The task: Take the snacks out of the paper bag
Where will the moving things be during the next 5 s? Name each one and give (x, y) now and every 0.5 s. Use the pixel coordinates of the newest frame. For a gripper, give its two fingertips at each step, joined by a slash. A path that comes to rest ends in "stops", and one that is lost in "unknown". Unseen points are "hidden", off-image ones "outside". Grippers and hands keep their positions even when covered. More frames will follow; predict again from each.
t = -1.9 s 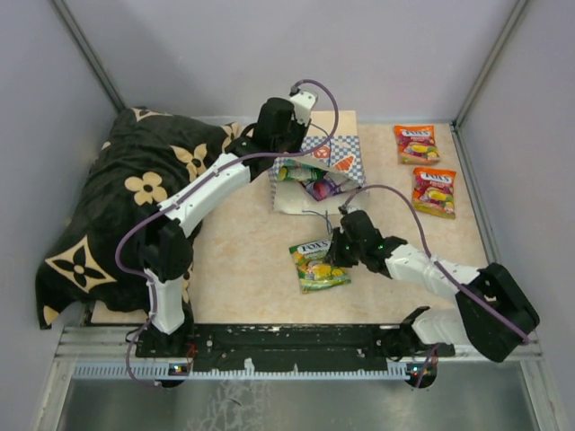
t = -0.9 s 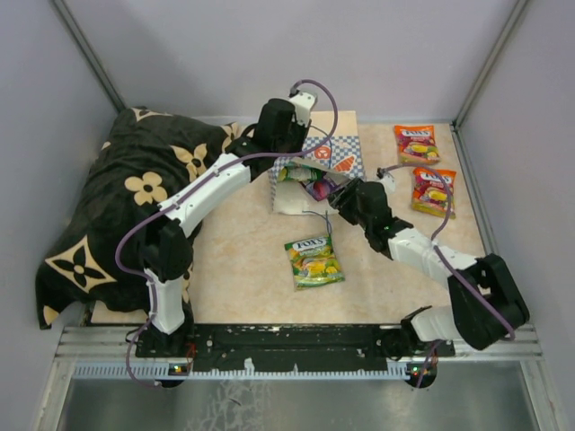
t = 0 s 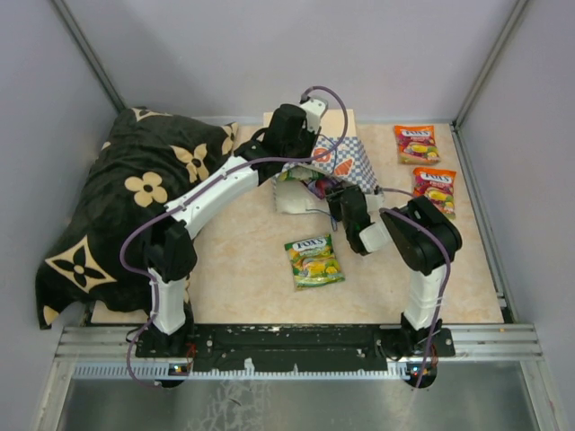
purple candy packet: (322, 181) (322, 178) (316, 180) (343, 213) (371, 247) (372, 255) (366, 257) stops
purple candy packet: (332, 179) (331, 177) (331, 177) (331, 178) (331, 179) (331, 179) (331, 179) (331, 178) (332, 177) (332, 176) (345, 202)
robot's left gripper: (312, 146)/(312, 146) (312, 146)/(312, 146) (311, 146)/(311, 146) (306, 138)/(306, 138) (306, 143)/(306, 143) (309, 146)/(309, 146) (304, 152)/(304, 152) (305, 152)/(305, 152) (307, 151)/(307, 151) (308, 146)/(308, 146) (303, 137)/(303, 137)
robot's right gripper: (326, 188)/(329, 197) (321, 185)/(322, 188) (317, 183)/(317, 183) (333, 199)/(333, 199) (374, 233)/(374, 233) (349, 255)/(368, 254) (353, 234)/(374, 240) (334, 205)/(349, 214) (338, 188)/(341, 201) (337, 183)/(337, 183) (327, 188)/(328, 188)

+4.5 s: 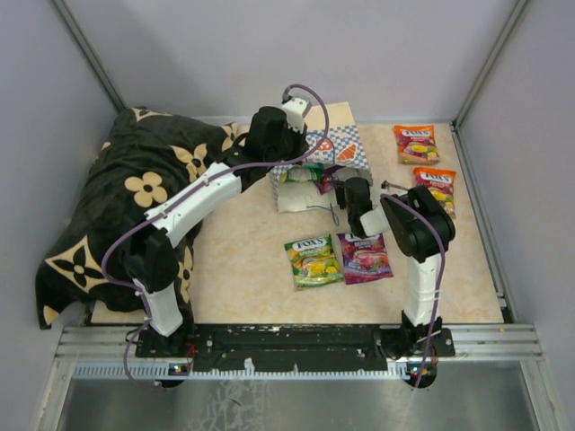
purple candy packet: (332, 176) (346, 204) (361, 233) (362, 251) (355, 251) stops
green candy packet: (301, 170) (299, 170) (297, 171) (294, 171) (288, 170) (289, 169) (307, 170) (313, 171) hidden hidden hidden
robot's left gripper: (308, 146)/(308, 146) (302, 137)/(302, 137) (299, 136)/(299, 136) (293, 141)/(293, 141) (282, 134)/(282, 134) (288, 140)/(288, 140) (317, 138)/(317, 138) (326, 142)/(326, 142) (327, 144)/(327, 144) (328, 146)/(328, 146) (330, 148)/(330, 148)
robot's right gripper: (336, 182)/(336, 182) (329, 191)/(329, 191) (387, 224)/(388, 224) (349, 242)/(372, 235) (293, 204)/(309, 214) (282, 184)/(286, 200) (321, 154)/(323, 169) (314, 170)/(315, 179) (311, 163)/(312, 173) (304, 171)/(306, 179) (288, 169)/(291, 180)

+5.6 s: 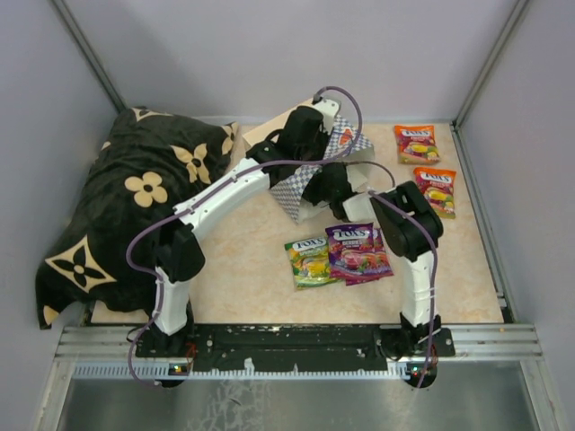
checkered paper bag: (309, 156) (305, 155) (299, 151) (299, 150) (298, 149) (298, 149) (298, 149) stops
green candy packet: hidden (327, 198) (343, 217) (353, 242) (330, 248) stops
teal candy packet: hidden (308, 164) (304, 159) (303, 157) (300, 156) (300, 156) (300, 158) (301, 161) (301, 162) (305, 166) (321, 182)
teal candy packet: hidden hidden (302, 181) (297, 179) (288, 178) (290, 178) (296, 178) (301, 180) (301, 181) (300, 180) (297, 177)
robot's left gripper: (321, 146)/(321, 146) (308, 145)/(308, 145) (299, 136)/(299, 136) (295, 141)/(295, 141) (284, 134)/(284, 134) (296, 138)/(296, 138) (309, 140)/(309, 140) (311, 141)/(311, 141) (312, 142)/(312, 142) (309, 140)/(309, 140) (295, 134)/(295, 134)
robot's right gripper: (294, 185)/(295, 185) (324, 189)/(325, 189) (344, 204)/(345, 204) (343, 242)/(344, 242) (290, 206)/(315, 209) (311, 190)/(318, 207) (313, 164)/(314, 178) (304, 156)/(306, 171) (304, 160)/(307, 174) (299, 170)/(299, 170) (322, 183)/(323, 183)

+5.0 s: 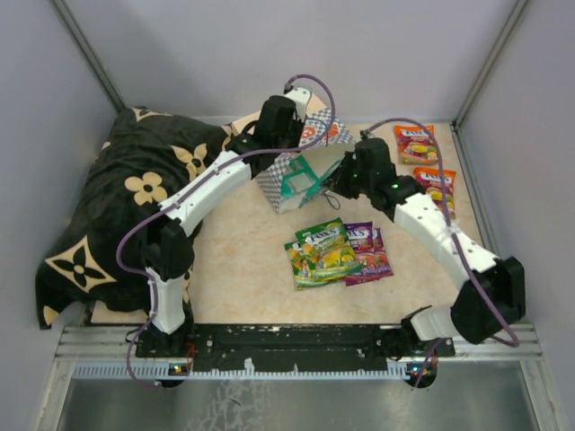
checkered paper bag: (294, 150) (288, 146) (289, 145) (287, 145) (285, 144) (282, 142) (279, 138) (279, 132) (278, 127) (283, 141) (282, 141)
teal candy packet: (322, 182) (364, 241) (341, 248) stops
teal candy packet: (297, 177) (289, 172) (287, 173) (283, 173) (282, 172) (279, 171) (275, 169) (272, 168) (272, 165) (280, 172) (280, 172)
robot's left gripper: (295, 134)/(295, 134) (286, 130)/(286, 130) (282, 137)/(282, 137) (285, 137)/(285, 137) (285, 137)/(285, 137) (285, 137)/(285, 137) (288, 140)/(288, 140) (294, 146)/(294, 146) stops
robot's right gripper: (323, 183)/(323, 184) (366, 228)/(367, 228) (312, 262)/(336, 245) (301, 193)/(316, 204) (297, 162)/(303, 171) (287, 173)/(297, 185) (281, 170)/(290, 185) (270, 165)/(276, 179) (270, 176)/(270, 176) (283, 187)/(288, 197) (278, 166)/(284, 181)

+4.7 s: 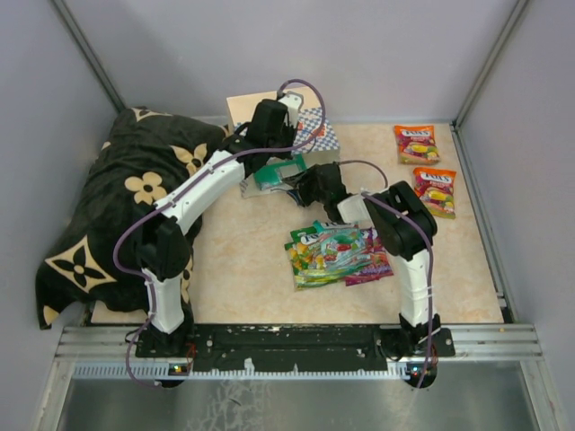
checkered paper bag: (283, 141) (282, 141) (281, 139) (283, 141) (282, 141) (280, 140) (278, 140) (275, 140) (274, 141) (272, 144) (262, 147)
teal candy packet: (280, 172) (279, 172) (279, 170) (284, 172) (296, 178) (330, 192) (344, 223) (331, 245) (305, 257) (265, 267) (249, 270)
robot's left gripper: (291, 145)/(291, 145) (291, 145)/(291, 145) (291, 145)/(291, 145) (290, 146)/(290, 146) (280, 142)/(280, 142) (270, 139)/(270, 139) (266, 146)/(266, 146) (261, 149)/(261, 149) (254, 138)/(254, 138) (251, 96)/(251, 96) (240, 76)/(240, 76)
robot's right gripper: (283, 181)/(287, 191) (278, 169)/(284, 183) (282, 175)/(285, 183) (288, 177)/(288, 177) (303, 171)/(303, 171) (328, 174)/(328, 174) (344, 215)/(344, 215) (318, 231)/(318, 231) (284, 247)/(293, 244) (295, 190)/(323, 186) (288, 186)/(313, 170)

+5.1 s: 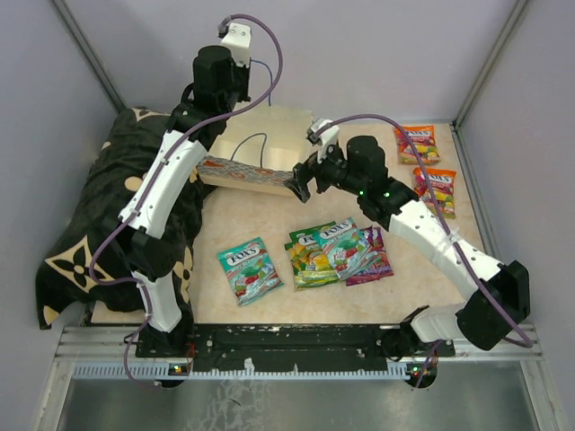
checkered paper bag: (258, 148) (267, 139) (266, 136) (265, 136) (265, 135) (265, 131) (265, 124) (268, 121) (271, 119) (269, 113) (269, 114)
robot's left gripper: (241, 75)/(241, 75) (253, 81)/(253, 81) (217, 63)/(249, 74) (187, 139)/(221, 144) (210, 161)/(239, 167) (222, 136)/(244, 143) (228, 130)/(247, 137) (241, 126)/(257, 136) (236, 122)/(254, 131) (229, 110)/(250, 120) (197, 136)/(225, 141)
robot's right gripper: (285, 181)/(308, 158) (288, 168)/(311, 141) (294, 164)/(319, 141) (305, 163)/(328, 150) (296, 154)/(316, 142) (296, 144)/(312, 134) (294, 135)/(309, 127) (298, 152)/(313, 144) (295, 135)/(311, 125) (293, 123)/(312, 112) (328, 159)/(354, 157)

